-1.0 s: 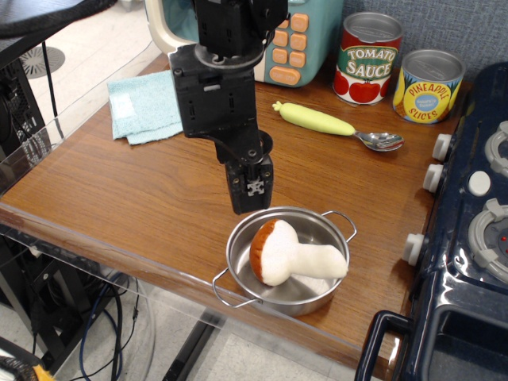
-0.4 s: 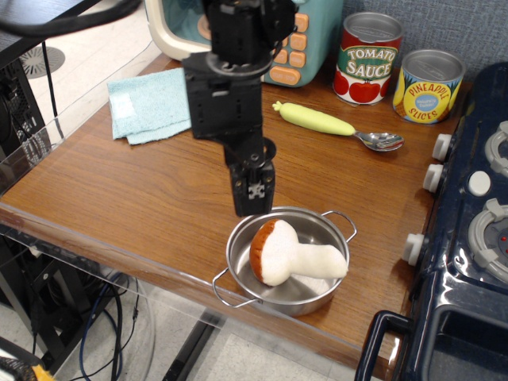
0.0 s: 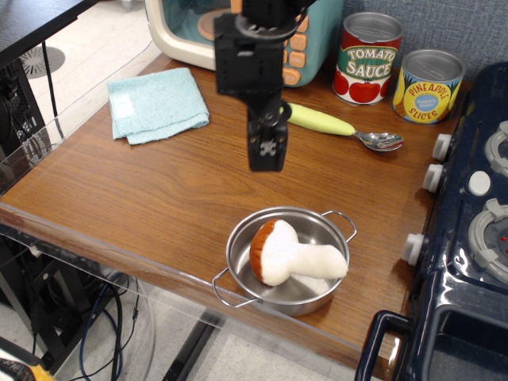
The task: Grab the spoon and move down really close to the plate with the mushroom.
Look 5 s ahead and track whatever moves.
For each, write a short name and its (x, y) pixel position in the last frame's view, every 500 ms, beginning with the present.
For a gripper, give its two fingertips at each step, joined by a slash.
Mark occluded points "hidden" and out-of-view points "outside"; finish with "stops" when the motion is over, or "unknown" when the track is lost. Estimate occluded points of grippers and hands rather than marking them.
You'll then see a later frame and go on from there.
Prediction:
spoon with yellow-green handle: (337, 127) (337, 127) (337, 127) (337, 127) (337, 126) (335, 120) (317, 91) (235, 111) (152, 131) (153, 174) (162, 200)
black robot gripper: (267, 169)/(272, 129) (288, 144)/(294, 108) (299, 133)/(306, 100) (308, 135)/(316, 105) (311, 137)/(316, 122) (309, 129)/(313, 115) (288, 102)/(292, 87) (206, 122)/(217, 106) (123, 142)/(143, 124) (124, 184)/(145, 164) (134, 208)/(156, 188)

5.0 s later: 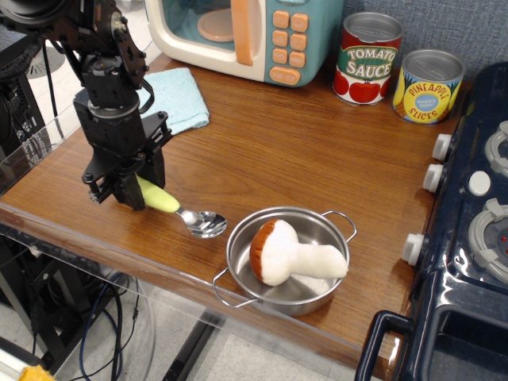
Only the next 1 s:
black robot gripper: (134, 208)/(156, 188) (134, 219)/(157, 196) (120, 225)/(155, 187)

